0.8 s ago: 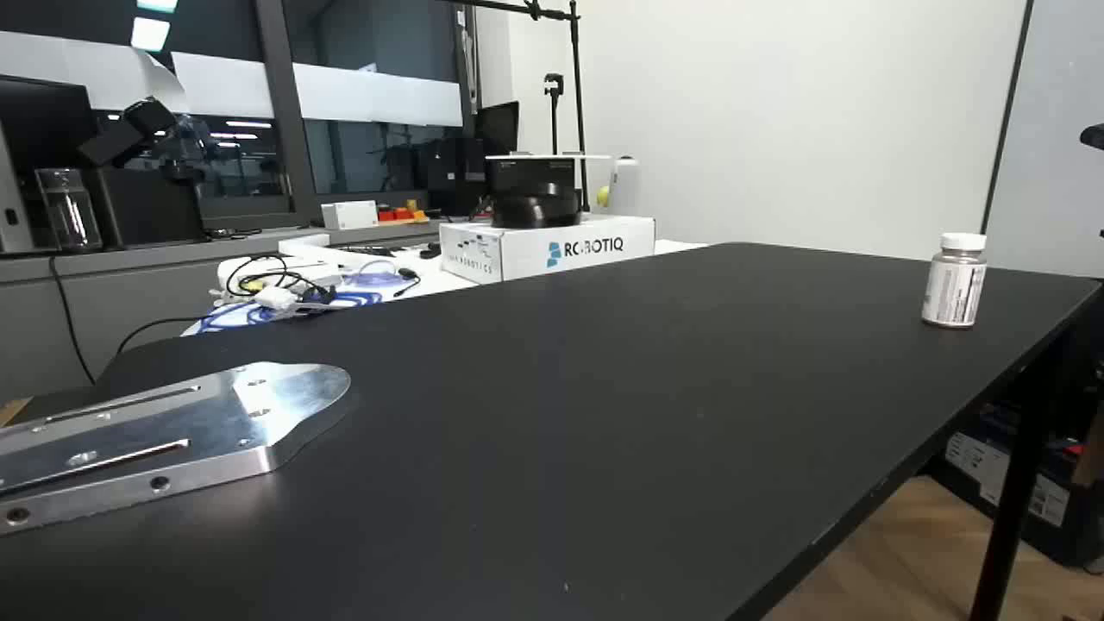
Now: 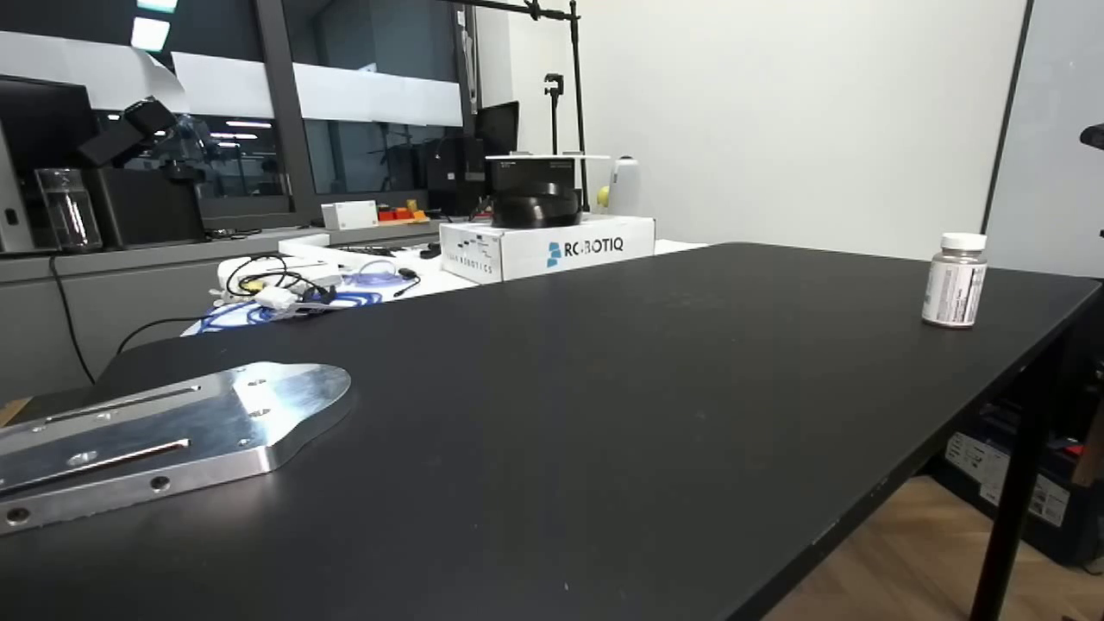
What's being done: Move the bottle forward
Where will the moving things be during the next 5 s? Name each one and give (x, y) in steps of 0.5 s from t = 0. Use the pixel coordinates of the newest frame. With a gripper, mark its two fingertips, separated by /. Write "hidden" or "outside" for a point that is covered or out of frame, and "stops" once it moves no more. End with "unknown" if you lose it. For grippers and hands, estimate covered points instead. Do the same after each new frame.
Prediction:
gripper: outside (984, 16)/(940, 19) (989, 98)/(930, 93) (990, 145)/(917, 138) (1019, 174)/(937, 172) (1026, 181)/(944, 181) (1021, 183)/(940, 183) (982, 199)/(906, 197) (996, 224)/(919, 228) (1003, 237)/(926, 242) (997, 250)/(921, 255)

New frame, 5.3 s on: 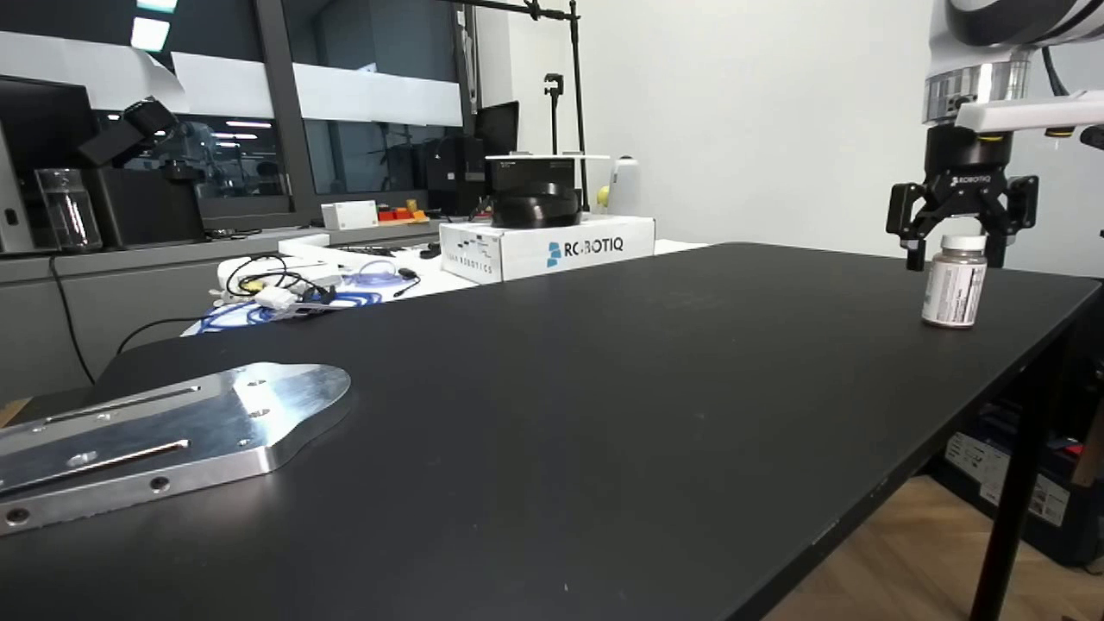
white pill bottle: (956, 281) (944, 281) (939, 242) (933, 234) (926, 230) (853, 220) (755, 207) (705, 227) (690, 261) stops
gripper: (989, 266)/(917, 270) (965, 282)/(922, 285) (958, 249)/(916, 250) (960, 243)/(918, 244) (957, 242)/(915, 243) (866, 214)/(829, 213) (768, 210)/(735, 210) (713, 226)/(681, 228) (704, 265)/(674, 268) (703, 258)/(664, 262) (726, 203)/(672, 206)

